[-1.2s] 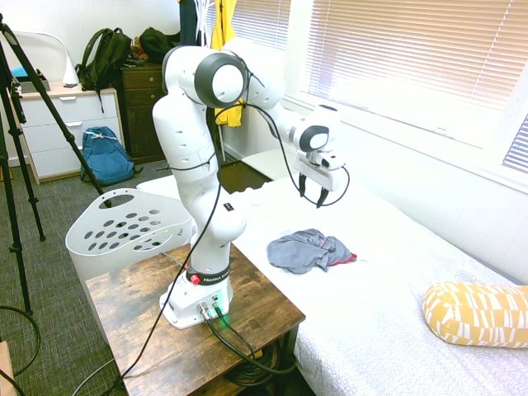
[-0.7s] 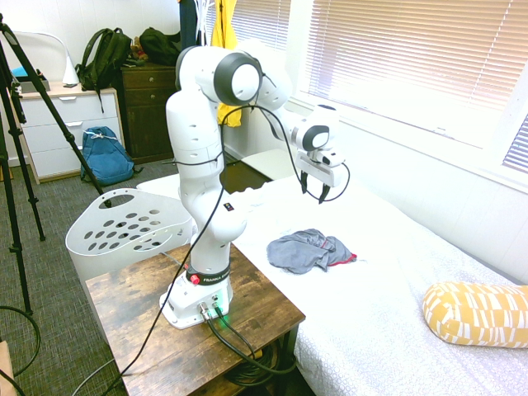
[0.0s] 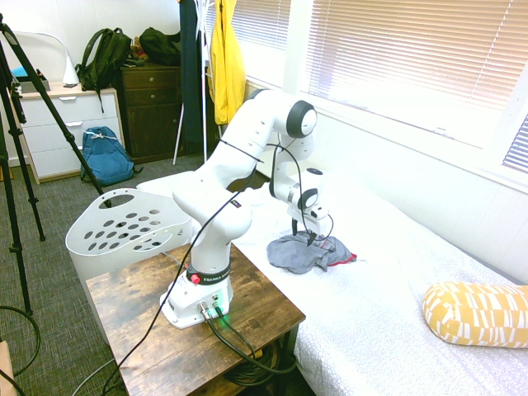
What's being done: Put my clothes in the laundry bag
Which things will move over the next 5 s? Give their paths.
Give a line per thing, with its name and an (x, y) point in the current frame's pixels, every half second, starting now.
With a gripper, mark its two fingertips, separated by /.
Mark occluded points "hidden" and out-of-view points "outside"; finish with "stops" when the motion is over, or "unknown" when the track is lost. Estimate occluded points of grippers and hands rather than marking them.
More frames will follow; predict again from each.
gray garment with red trim: (309, 252) (309, 252) (309, 252) (309, 252) (309, 252) (311, 249) (311, 236) (288, 200) (251, 161) (204, 146) (175, 155)
gripper: (310, 242)/(297, 233) (301, 259)/(289, 249) (294, 265)/(284, 254) (293, 265)/(287, 258) (291, 262)/(289, 259) (294, 251)/(294, 251) (297, 217)/(297, 217) (286, 157)/(286, 157) (253, 108)/(253, 108) (206, 102)/(205, 102) (178, 99)/(177, 99)

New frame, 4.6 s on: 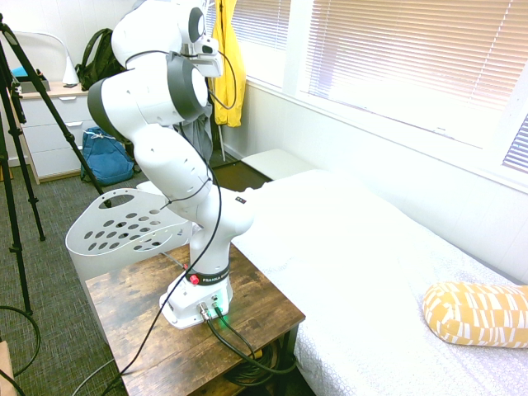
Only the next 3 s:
gray garment with red trim: (194, 146) (171, 158) (161, 185) (157, 208) (158, 233) hidden hidden
gripper: (200, 101)/(200, 101) (171, 105)/(170, 105) (150, 142)/(149, 142) (150, 169)/(149, 169) (150, 171)/(144, 170) (181, 164)/(166, 163) (257, 173)/(238, 169)

